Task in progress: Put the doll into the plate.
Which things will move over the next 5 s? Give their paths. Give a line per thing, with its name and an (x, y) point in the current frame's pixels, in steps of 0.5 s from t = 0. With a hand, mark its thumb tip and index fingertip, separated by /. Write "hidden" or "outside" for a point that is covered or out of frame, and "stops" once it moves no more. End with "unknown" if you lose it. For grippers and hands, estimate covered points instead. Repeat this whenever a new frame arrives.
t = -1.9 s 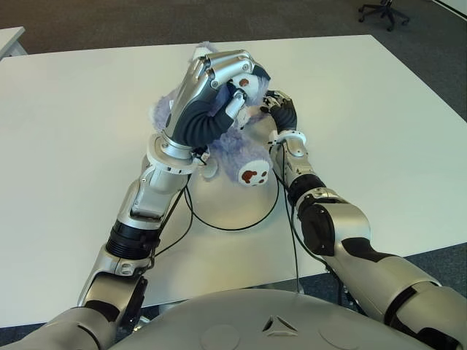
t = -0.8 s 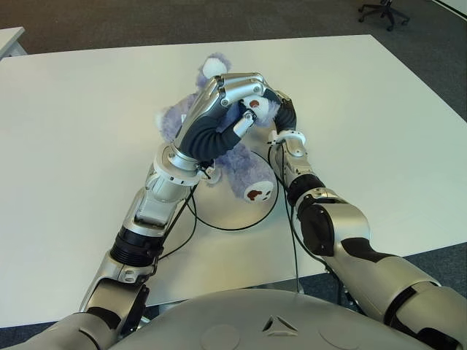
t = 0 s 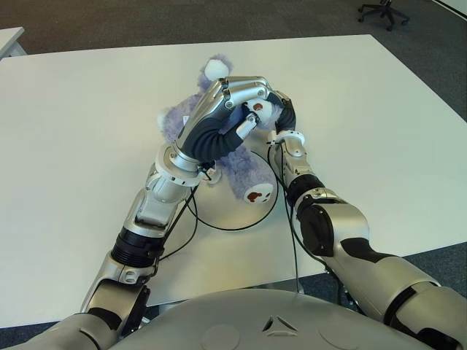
left robot hand: (247, 108)/(282, 106) (246, 108)/(282, 106) (250, 112)/(286, 111) (254, 116)/(288, 114) (253, 114)/(286, 110) (252, 114)/(285, 109) (251, 115)/(283, 109) (251, 116)/(281, 109) (250, 117)/(280, 110) (251, 119)/(279, 113) (251, 121)/(278, 115)

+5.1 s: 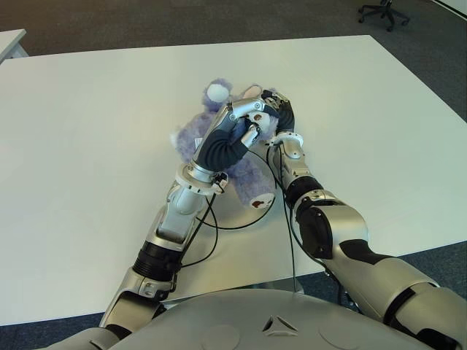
white plate with black rim: (230, 187) (228, 185) (226, 182) (225, 180) (224, 178) (222, 177) (222, 176) stops
left robot hand: (251, 122)/(278, 116) (250, 123)/(277, 117) (251, 126)/(276, 120) (254, 130)/(277, 127) (256, 135)/(278, 132) (257, 137)/(278, 135) (256, 139)/(277, 137) (254, 138)/(275, 132) (253, 137)/(275, 118) (259, 137)/(276, 110) (262, 139)/(276, 103)

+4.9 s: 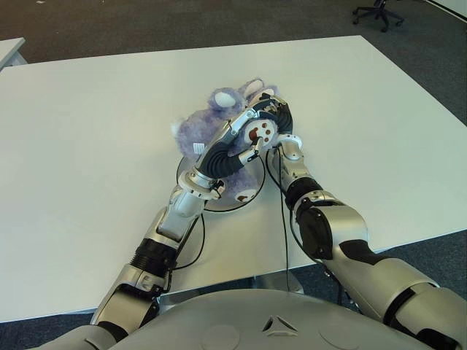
left robot hand: (261, 138)/(277, 104) (264, 143)/(275, 99) (267, 148)/(274, 94) (267, 151)/(271, 91) (265, 154)/(268, 88) (263, 157)/(264, 84) (258, 153)/(256, 80) (245, 144)/(238, 74) (225, 144)/(218, 71) (203, 133)/(195, 64) (181, 120)/(171, 57)

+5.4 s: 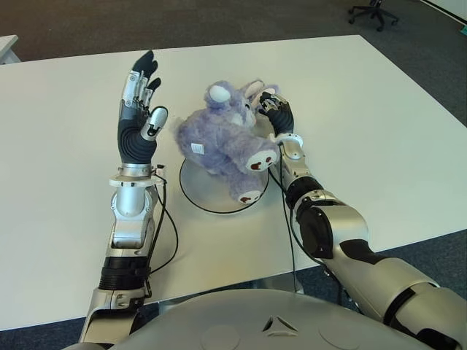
left robot hand: (163, 109)/(151, 51) (160, 103)/(138, 46) (148, 103)/(129, 44) (138, 99)/(121, 41) (144, 88)/(121, 39) (158, 88)/(133, 51) (164, 94)/(144, 64) (171, 101)/(155, 77) (170, 101)/(157, 84) (162, 96)/(149, 82) (156, 93)/(143, 83)

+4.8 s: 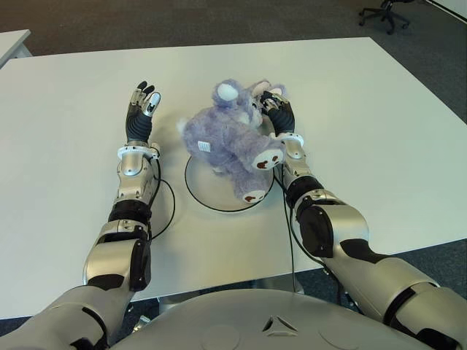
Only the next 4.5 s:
left robot hand: (158, 93)/(144, 82) (154, 93)/(141, 84) (152, 92)/(138, 87) (151, 90)/(137, 88) (153, 89)/(138, 89) (157, 90)/(140, 89) (162, 91)/(142, 89) (165, 93)/(144, 89) (167, 94)/(146, 88) (169, 95)/(148, 87)

